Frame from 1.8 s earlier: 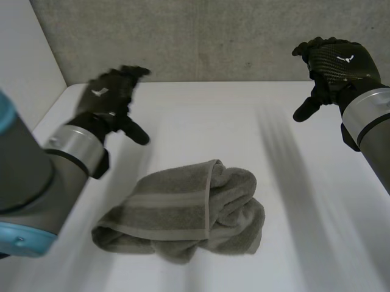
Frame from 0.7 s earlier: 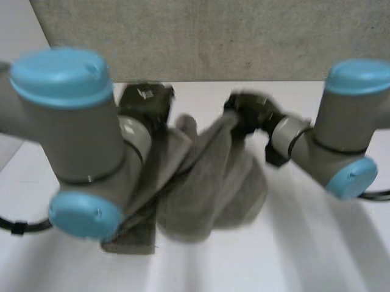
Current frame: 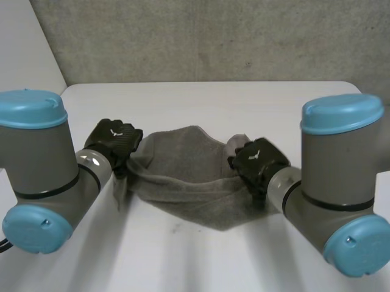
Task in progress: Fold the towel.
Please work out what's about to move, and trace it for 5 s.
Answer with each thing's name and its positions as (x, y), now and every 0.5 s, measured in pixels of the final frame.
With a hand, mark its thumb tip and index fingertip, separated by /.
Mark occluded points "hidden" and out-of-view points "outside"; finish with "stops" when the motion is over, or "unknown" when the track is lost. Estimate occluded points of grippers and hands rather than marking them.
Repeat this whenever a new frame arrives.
gray towel: (205, 180) (206, 180) (206, 180) (191, 123) (173, 61) (181, 119) (189, 176) (189, 49) (198, 170) (199, 115) (200, 61)
left robot hand: (121, 176)/(135, 151) (124, 182)/(136, 157) (121, 181)/(130, 160) (99, 107)/(106, 96) (84, 33)/(93, 25) (102, 98)/(111, 88) (121, 163)/(129, 151) (106, 66)/(116, 49) (114, 196)/(129, 184) outside outside
right robot hand: (254, 196)/(231, 164) (259, 189)/(239, 153) (265, 179)/(249, 150) (284, 108)/(274, 93) (300, 39)/(292, 25) (284, 98)/(275, 85) (268, 157)/(258, 145) (282, 73)/(268, 50) (305, 200)/(289, 189) outside outside

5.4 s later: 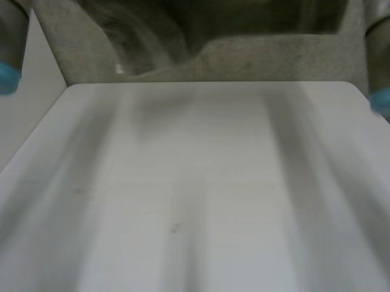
gray towel: (201, 17) (202, 82) (204, 147) (202, 147) (204, 87) (214, 160) (213, 178) (209, 174) (207, 172) (219, 174) (260, 179)
left robot hand: outside outside (82, 133)/(97, 118) (93, 98)/(106, 83) (93, 89)/(105, 73) (97, 188)/(112, 173) (105, 183)/(120, 167) (115, 147)/(129, 129) (123, 133)/(137, 98) (130, 132)/(144, 73) (135, 124)/(145, 59)
right robot hand: outside outside (346, 131)/(326, 111) (330, 93)/(315, 72) (322, 89)/(309, 63) (342, 189)/(325, 171) (333, 182)/(318, 164) (315, 144)/(304, 122) (318, 152)/(306, 131) (331, 182)/(317, 164) outside

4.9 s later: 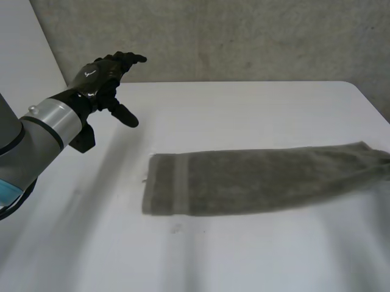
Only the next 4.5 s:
gray towel: (267, 179) (233, 179) (212, 181) (212, 181) (213, 181) (213, 181) (204, 182) (191, 182) (187, 182) (188, 183)
left robot hand: (135, 124)/(146, 60) (135, 125)/(146, 60) (150, 140)/(163, 78) (194, 178)/(216, 125) (199, 184)/(220, 132) (194, 184)/(211, 133) (165, 181)/(176, 125) (132, 169)/(139, 111) (131, 174)/(137, 118) (158, 198)/(166, 148)
right robot hand: outside (240, 141)/(221, 117) (199, 188)/(179, 159) (275, 215)/(256, 179) (281, 211)/(262, 178) (285, 207)/(268, 177) (255, 185)/(237, 156) (188, 187)/(167, 160) (177, 195)/(157, 165) (211, 191)/(196, 154)

